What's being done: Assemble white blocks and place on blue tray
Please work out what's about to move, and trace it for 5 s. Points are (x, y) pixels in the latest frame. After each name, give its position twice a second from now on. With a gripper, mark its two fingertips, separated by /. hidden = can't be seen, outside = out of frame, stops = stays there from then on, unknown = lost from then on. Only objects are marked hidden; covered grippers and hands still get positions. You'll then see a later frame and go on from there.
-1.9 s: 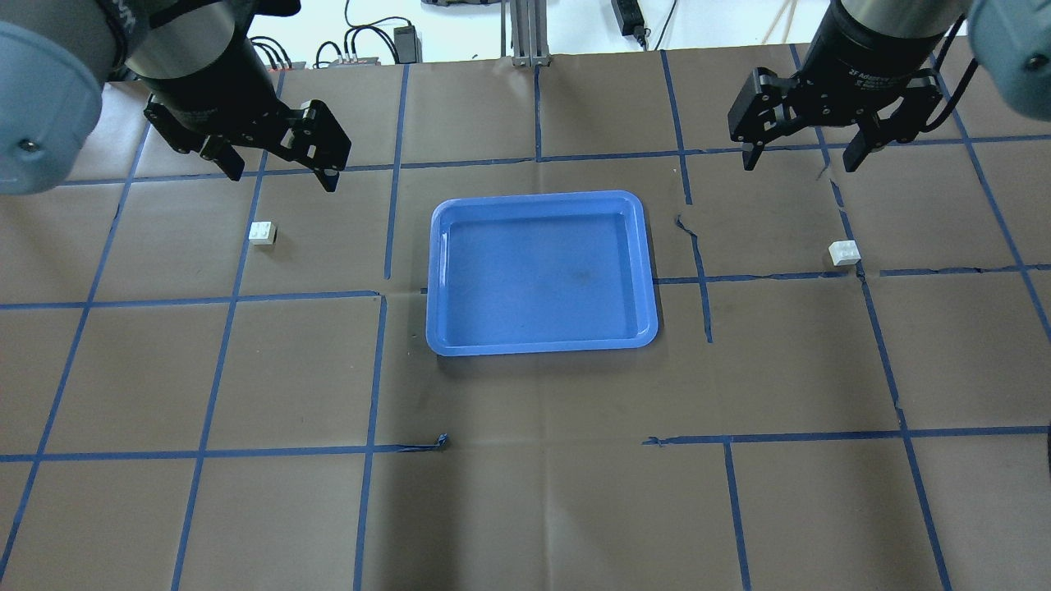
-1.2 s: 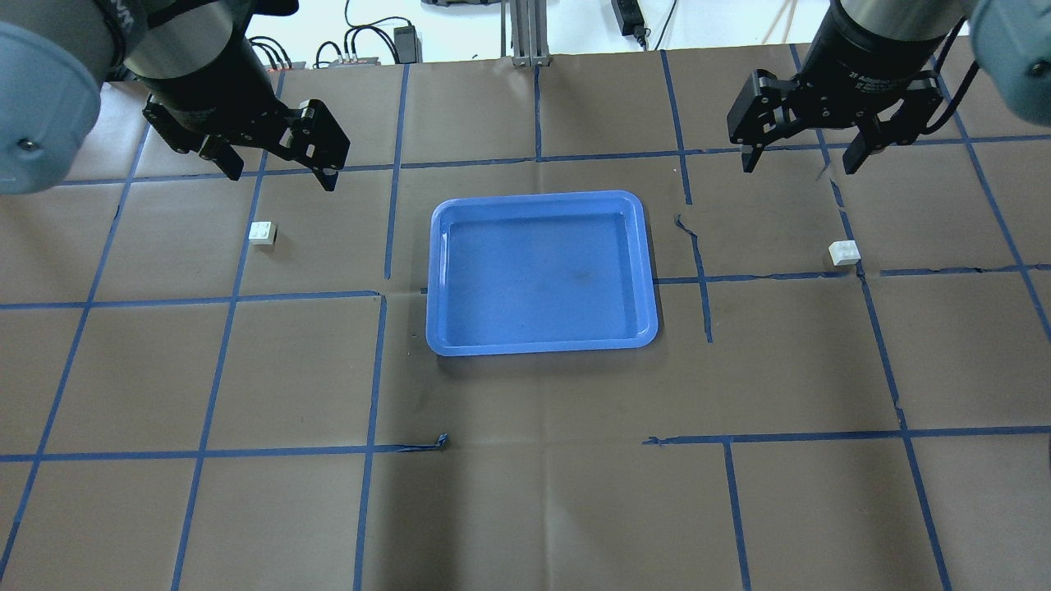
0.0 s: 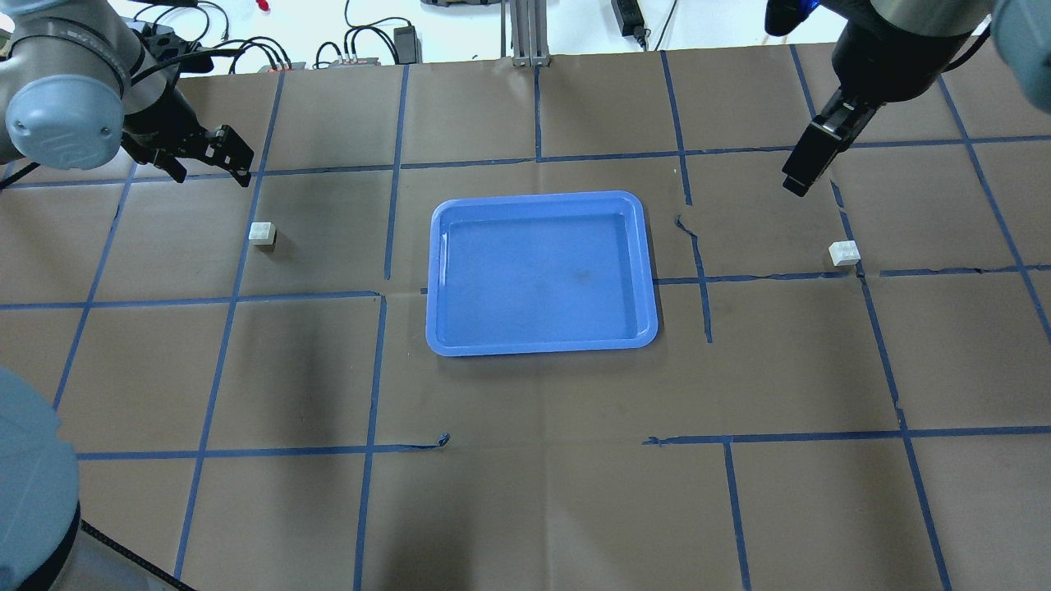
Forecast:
white block: (263, 233) (263, 233) (263, 233) (260, 233) (251, 222) (309, 206) (465, 239) (501, 267) (527, 288) stops
robot's left gripper: (186, 178)/(246, 181) (208, 206)/(258, 213) (227, 225)/(275, 230) (236, 232)/(276, 235) (244, 227)/(263, 228) (302, 205)/(320, 211) (462, 238)/(478, 252) (514, 273)/(520, 293) (522, 274)/(524, 294) (524, 280)/(525, 299) (525, 271)/(527, 305)
robot's right gripper: (794, 188)/(844, 134) (875, 189)/(883, 125) (971, 169)/(937, 107) (984, 161)/(947, 104) (948, 187)/(921, 133) (907, 222)/(882, 171) (876, 244)/(855, 194) (863, 264)/(844, 215) (863, 278)/(844, 229) (859, 277)/(843, 238) (856, 268)/(847, 245)

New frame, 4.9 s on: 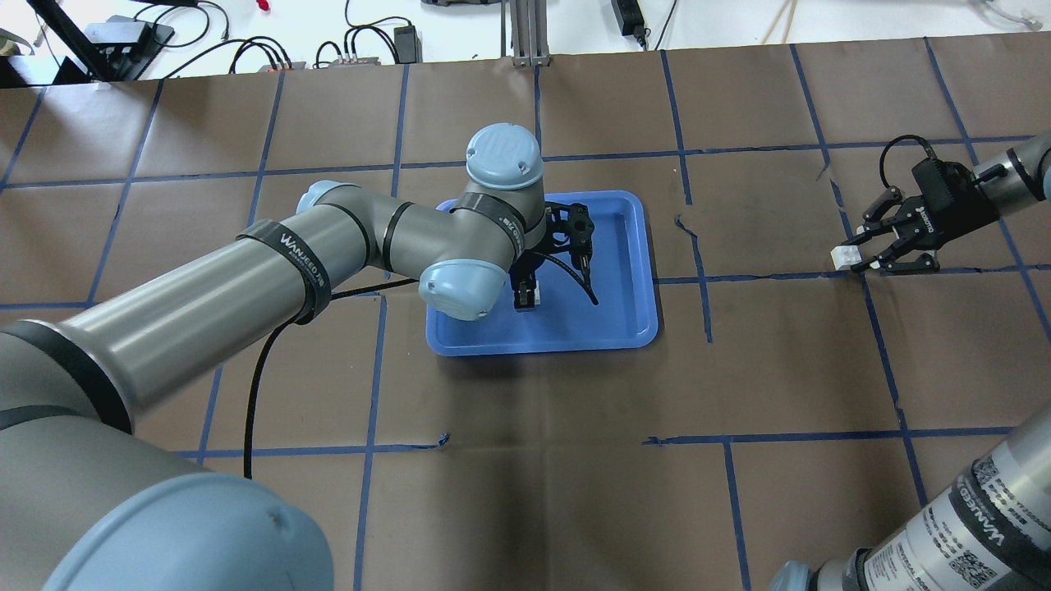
white block: (846, 256) (857, 242) (859, 207) (770, 202) (669, 227) (621, 244) (583, 259) (564, 272) (558, 281) (555, 288) (553, 292)
robot's left gripper: (525, 277)/(527, 302) (518, 242)/(522, 295) (477, 223)/(481, 287) (407, 225)/(439, 289) (318, 222)/(398, 251) (223, 205)/(315, 204) (183, 200)/(277, 197) stops
robot's right gripper: (857, 272)/(845, 244) (864, 254)/(857, 235) (869, 219)/(862, 199) (778, 213)/(770, 192) (673, 237)/(668, 216) (606, 261)/(605, 240) (578, 271)/(580, 251) (565, 282)/(567, 263) (556, 293)/(558, 273) (556, 298)/(557, 279) (556, 304)/(557, 285)

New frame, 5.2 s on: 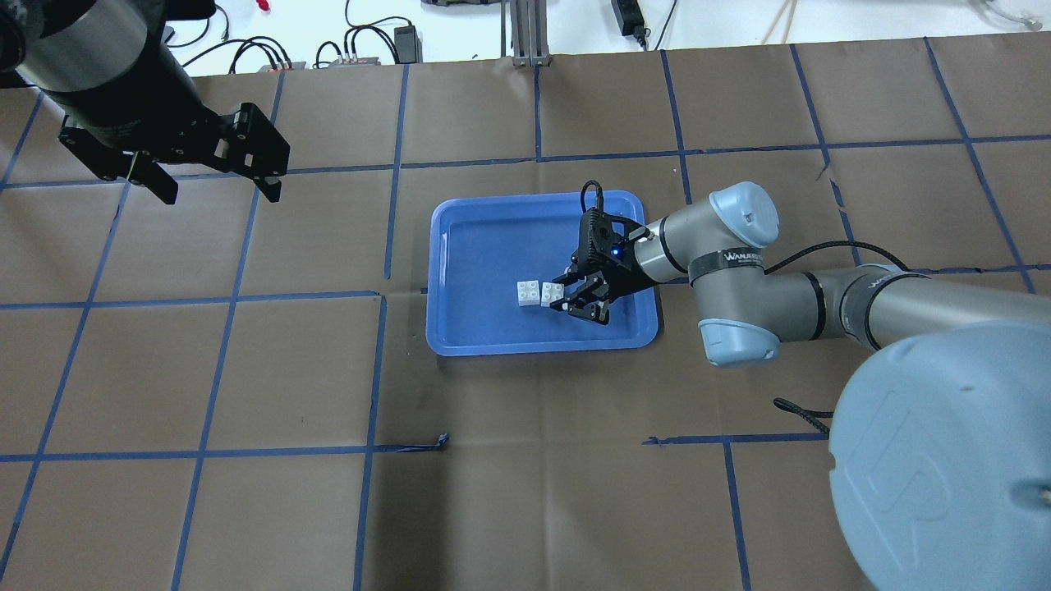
robot's right gripper: (555, 305)/(557, 286) (555, 305)/(557, 286) (554, 306)/(556, 287) (553, 306)/(555, 287) (553, 305)/(555, 286) (553, 304)/(554, 285) (553, 304)/(554, 285) (553, 305)/(554, 284) (553, 308)/(555, 280) (553, 308)/(556, 275) (563, 275)/(573, 225)

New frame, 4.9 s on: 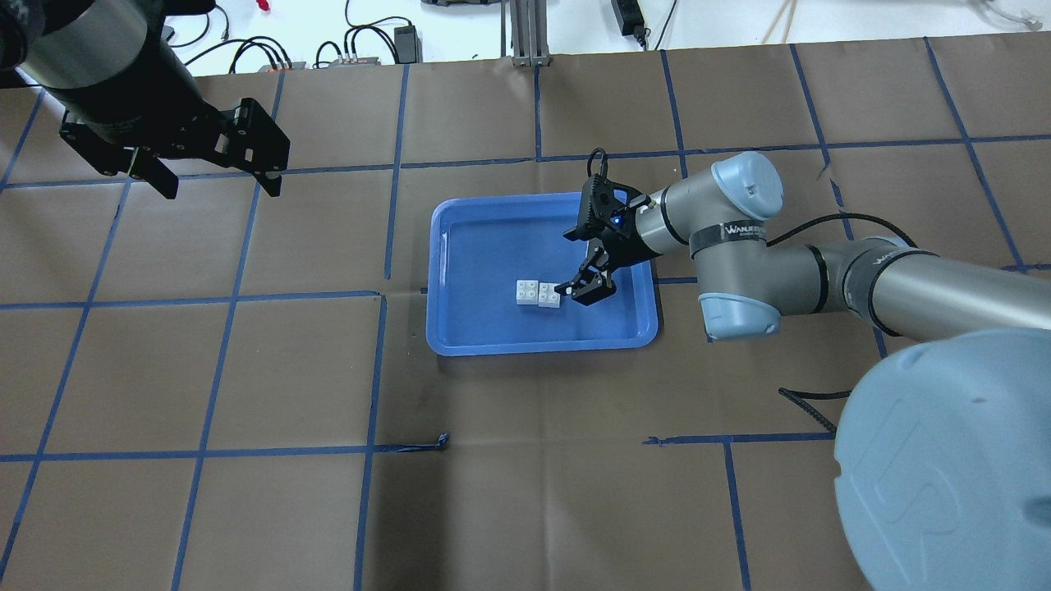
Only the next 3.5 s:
robot's right gripper: (559, 288)/(568, 240) (577, 255)/(590, 207) (617, 239)/(646, 199) (669, 236)/(728, 214) (750, 222)/(834, 211) (746, 210)/(839, 209) (740, 205)/(832, 204) (738, 193)/(828, 193)

